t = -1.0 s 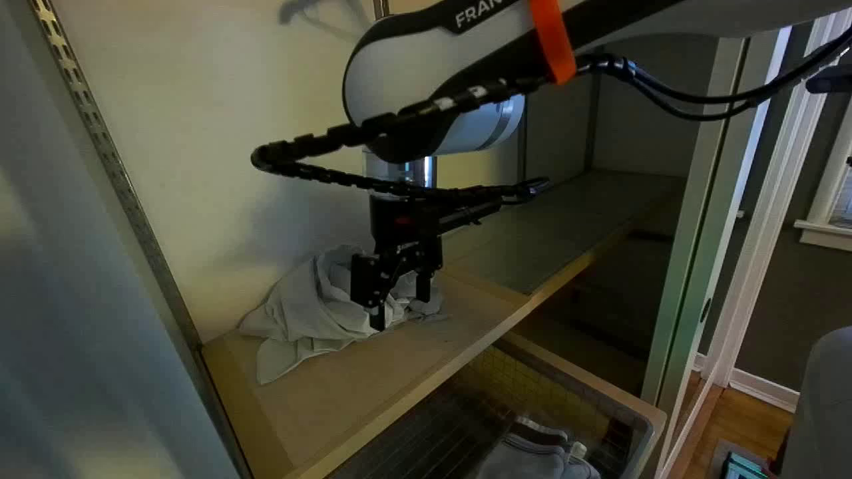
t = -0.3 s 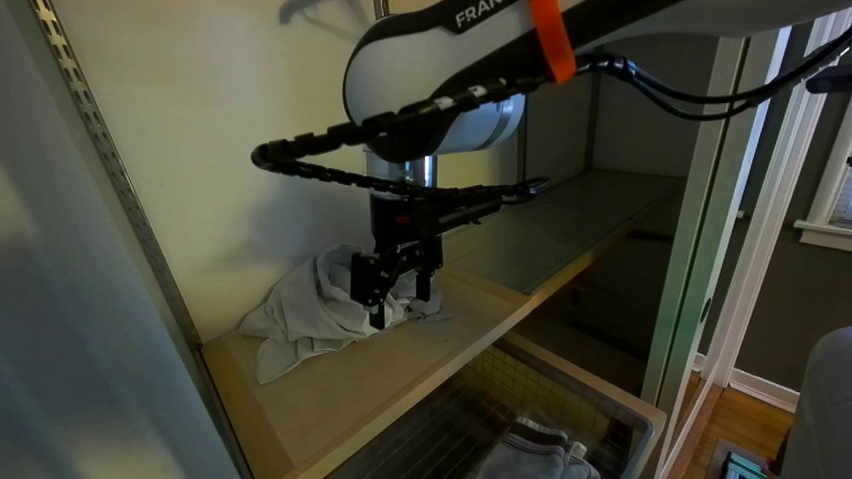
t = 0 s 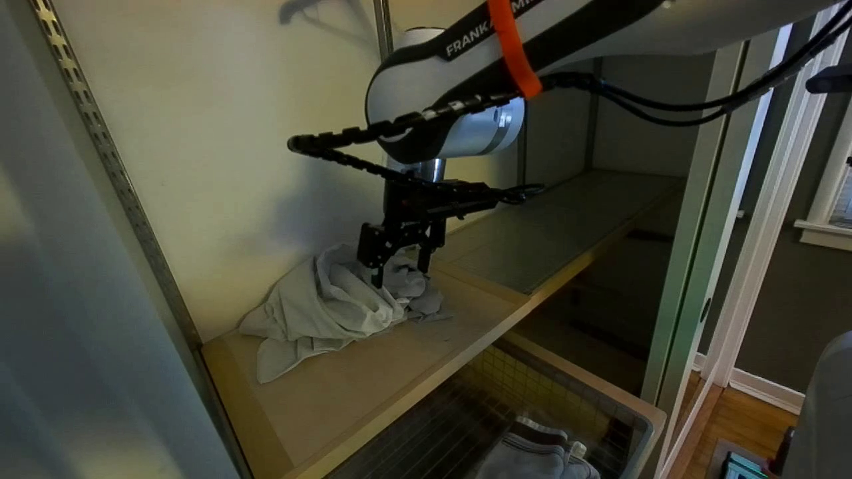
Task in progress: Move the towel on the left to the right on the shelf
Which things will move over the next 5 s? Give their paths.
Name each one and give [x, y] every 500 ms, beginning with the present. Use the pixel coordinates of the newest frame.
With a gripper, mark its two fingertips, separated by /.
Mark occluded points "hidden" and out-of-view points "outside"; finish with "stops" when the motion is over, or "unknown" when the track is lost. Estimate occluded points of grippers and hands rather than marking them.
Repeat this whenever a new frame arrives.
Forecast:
off-white towel: [324, 313] [324, 313] [324, 313] [324, 313] [324, 316] [324, 310] [336, 284] [401, 249] [448, 228] [491, 221] [491, 221]
gray towel: [385, 283] [385, 283] [385, 283] [385, 283] [385, 283] [385, 283] [385, 283] [386, 283] [394, 280] [400, 277] [401, 277]
gripper: [421, 272]/[380, 287] [395, 253]/[355, 263] [357, 265]/[318, 280] [343, 288]/[315, 308] [336, 305]/[329, 311] [338, 286]/[337, 287] [356, 198]/[355, 199] [426, 134]/[425, 134] [495, 127]/[494, 127] [534, 118]/[533, 118] [533, 117]/[532, 117]

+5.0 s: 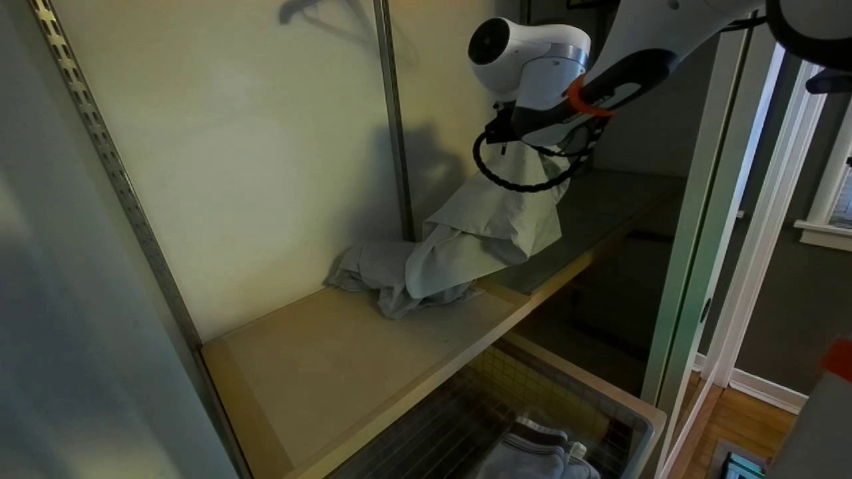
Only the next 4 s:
off-white towel: [491, 221] [503, 216] [538, 217] [554, 223] [571, 229] stops
gripper: [533, 117]/[532, 117] [544, 111]/[543, 111] [564, 114]/[563, 114] [576, 107]/[561, 103] [558, 92]/[528, 92] [542, 93]/[509, 99] [530, 100]/[492, 106] [513, 129]/[471, 134] [504, 147]/[459, 153]

